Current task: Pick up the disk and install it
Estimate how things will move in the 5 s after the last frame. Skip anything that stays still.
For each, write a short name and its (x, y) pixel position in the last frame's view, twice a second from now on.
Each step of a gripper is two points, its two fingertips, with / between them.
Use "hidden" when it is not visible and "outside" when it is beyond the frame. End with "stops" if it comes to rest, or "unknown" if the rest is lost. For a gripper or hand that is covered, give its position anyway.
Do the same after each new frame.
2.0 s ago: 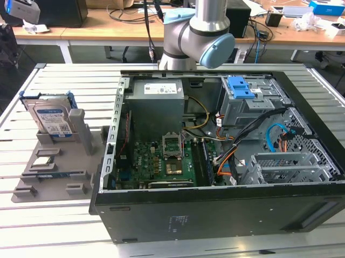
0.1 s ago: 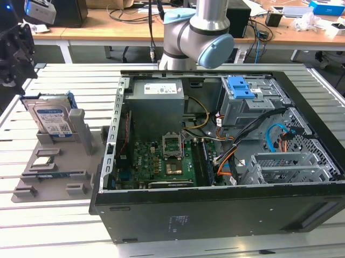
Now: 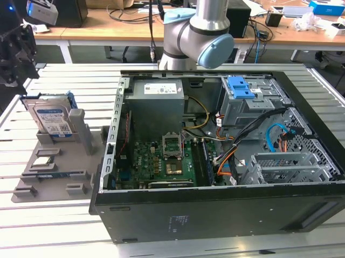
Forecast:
black robot gripper: (24, 95)/(36, 78) (26, 96)/(38, 79) (28, 98)/(39, 81) (30, 100)/(40, 83) (32, 103)/(42, 86) (35, 106)/(45, 89) (37, 109)/(47, 93) (39, 111)/(48, 96) (41, 114)/(49, 99) (43, 117)/(51, 102) (44, 117)/(51, 104)

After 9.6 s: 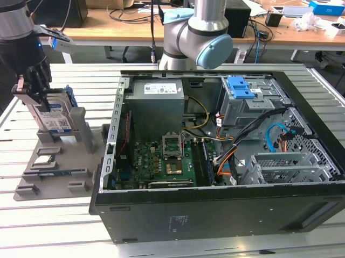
hard drive in blue caddy: (51, 111) (50, 109) (49, 106) (48, 104) (47, 101) (46, 97) (44, 93) (43, 90) (42, 85) (39, 81) (37, 76)
black robot gripper: (44, 111)/(48, 104) (43, 109)/(47, 101) (42, 106)/(45, 98) (40, 103)/(44, 96) (39, 101)/(43, 93) (37, 96)/(41, 89) (35, 92)/(39, 85) (33, 88)/(37, 80) (31, 83)/(36, 76) (28, 78)/(33, 71) (25, 73)/(31, 65)

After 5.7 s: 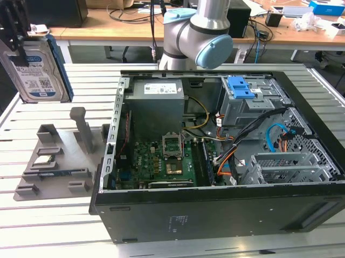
hard drive in blue caddy: (35, 69) (32, 63) (30, 58) (28, 52) (25, 45) (22, 37) (18, 28) (15, 23) (12, 17) (10, 12) (7, 5)
black robot gripper: (22, 66)/(27, 59) (19, 59)/(24, 52) (15, 53)/(22, 46) (12, 47)/(19, 40) (8, 40)/(15, 33) (4, 31)/(11, 25) (0, 21)/(7, 15) outside outside outside outside

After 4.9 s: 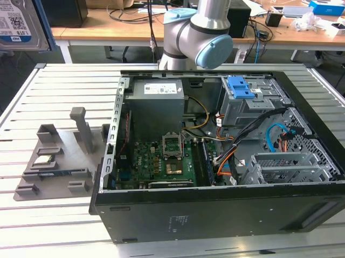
hard drive in blue caddy: (7, 6) (5, 2) (6, 0) (13, 0) (19, 0) (26, 0) (35, 0) (48, 0) (61, 0) (72, 0) (83, 0)

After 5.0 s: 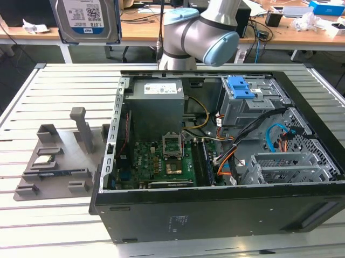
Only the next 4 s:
hard drive in blue caddy: (83, 0) (95, 0) (107, 0) (119, 0) (130, 0) (142, 0) (154, 0) (162, 0) (168, 0)

